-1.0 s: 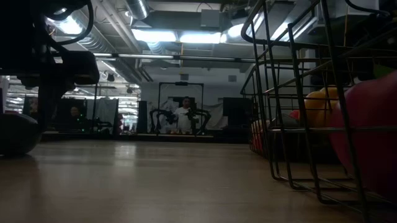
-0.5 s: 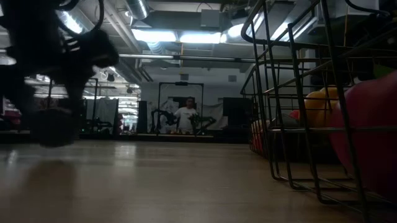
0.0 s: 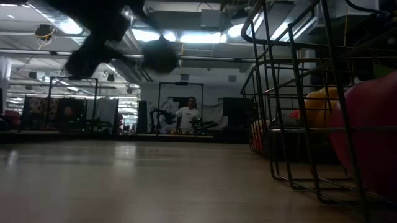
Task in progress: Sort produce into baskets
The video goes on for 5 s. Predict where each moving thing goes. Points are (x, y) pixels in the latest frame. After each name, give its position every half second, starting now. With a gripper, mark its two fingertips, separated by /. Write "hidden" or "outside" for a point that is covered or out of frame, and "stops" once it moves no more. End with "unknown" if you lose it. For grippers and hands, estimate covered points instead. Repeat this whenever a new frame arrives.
robot's left gripper: (149, 75)/(166, 50) outside outside outside outside (352, 5)/outside outside outside (118, 47)/(115, 30) (106, 58)/(103, 45) (109, 59)/(102, 44)

